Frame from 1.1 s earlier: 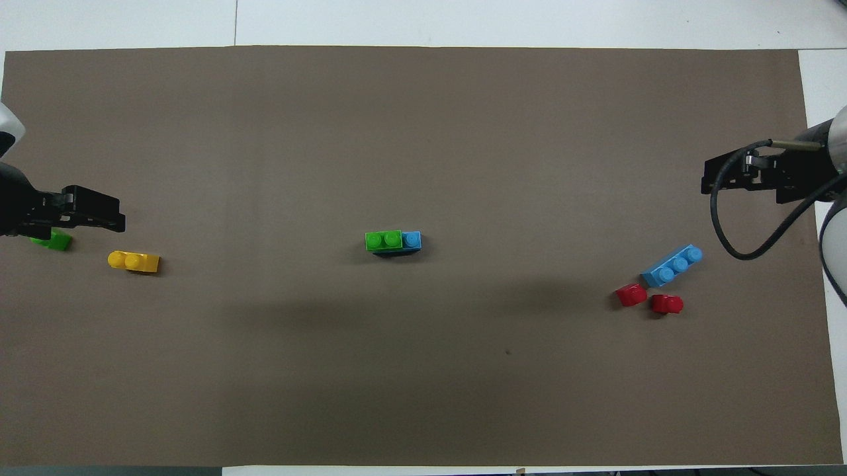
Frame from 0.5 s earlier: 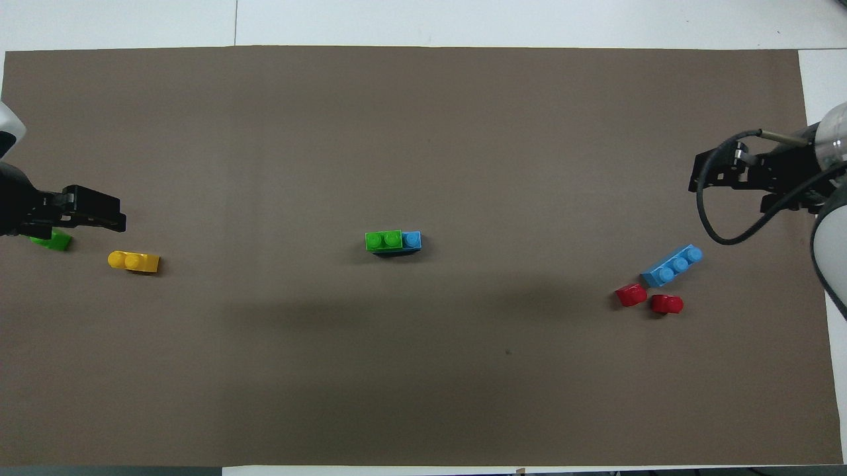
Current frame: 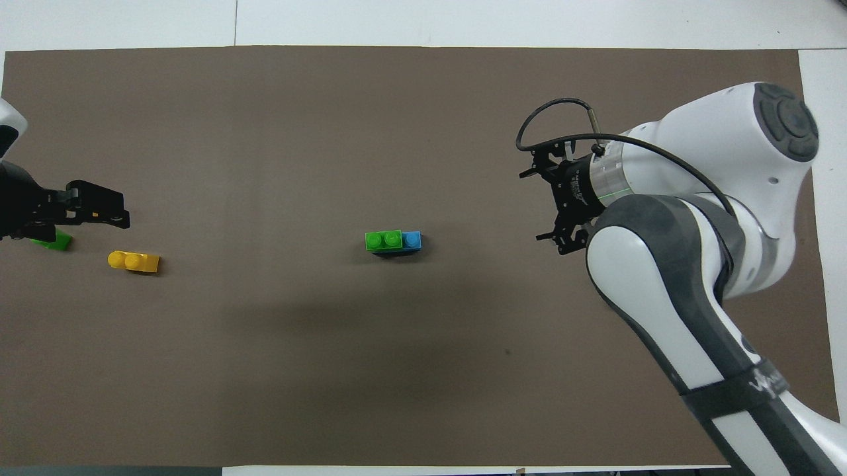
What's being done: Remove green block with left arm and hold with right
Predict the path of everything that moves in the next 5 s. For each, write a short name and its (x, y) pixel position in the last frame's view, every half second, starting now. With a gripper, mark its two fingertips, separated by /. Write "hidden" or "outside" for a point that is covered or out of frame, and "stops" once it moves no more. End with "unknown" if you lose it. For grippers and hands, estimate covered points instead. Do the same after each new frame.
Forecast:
green block: (384, 241) (384, 241) (384, 241) (384, 241) (384, 241) (384, 244) hidden hidden (355, 237) (305, 225) (236, 210)
long blue block: (394, 243) (394, 243) (394, 243) (394, 243) (394, 243) (394, 246) (395, 245) (398, 241) (424, 228) (535, 205) (595, 206)
robot's left gripper: (121, 219)/(52, 232) (214, 221)/(164, 264) (303, 254)/(285, 311) (354, 249)/(358, 303) (364, 221)/(377, 272) (365, 220)/(379, 268) (375, 227)/(384, 265) (379, 233)/(383, 251) (363, 226)/(367, 246) (281, 209)/(280, 231) (177, 190)/(171, 210)
robot's right gripper: (541, 233)/(525, 177) (467, 239)/(465, 188) (431, 260)/(427, 213) (420, 266)/(416, 220) (413, 259)/(410, 231) (412, 253)/(411, 236) (411, 253)/(410, 236) (412, 249)/(411, 233) (423, 239)/(422, 222) (583, 199)/(576, 183) (645, 216)/(640, 200)

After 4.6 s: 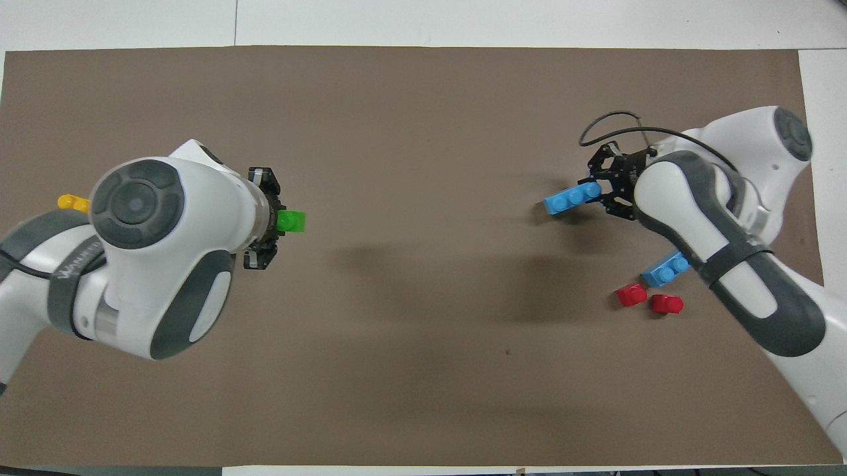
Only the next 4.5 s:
green block: (285, 221) (218, 206) (173, 193) (174, 185) stops
long blue block: (573, 198) (604, 209) (626, 217) stops
robot's left gripper: (252, 201)/(250, 222) (164, 186)/(158, 206) (174, 179)/(167, 196) (171, 174)/(165, 190) (174, 154)/(152, 194) (141, 150)/(97, 183) (107, 208)/(36, 224) (111, 230)/(40, 239) stops
robot's right gripper: (617, 202)/(611, 186) (644, 217)/(638, 201) (647, 228)/(626, 194) (680, 197)/(636, 172) (753, 190)/(690, 182) (799, 210)/(727, 202) (793, 216)/(722, 208) (800, 203)/(729, 199) stops

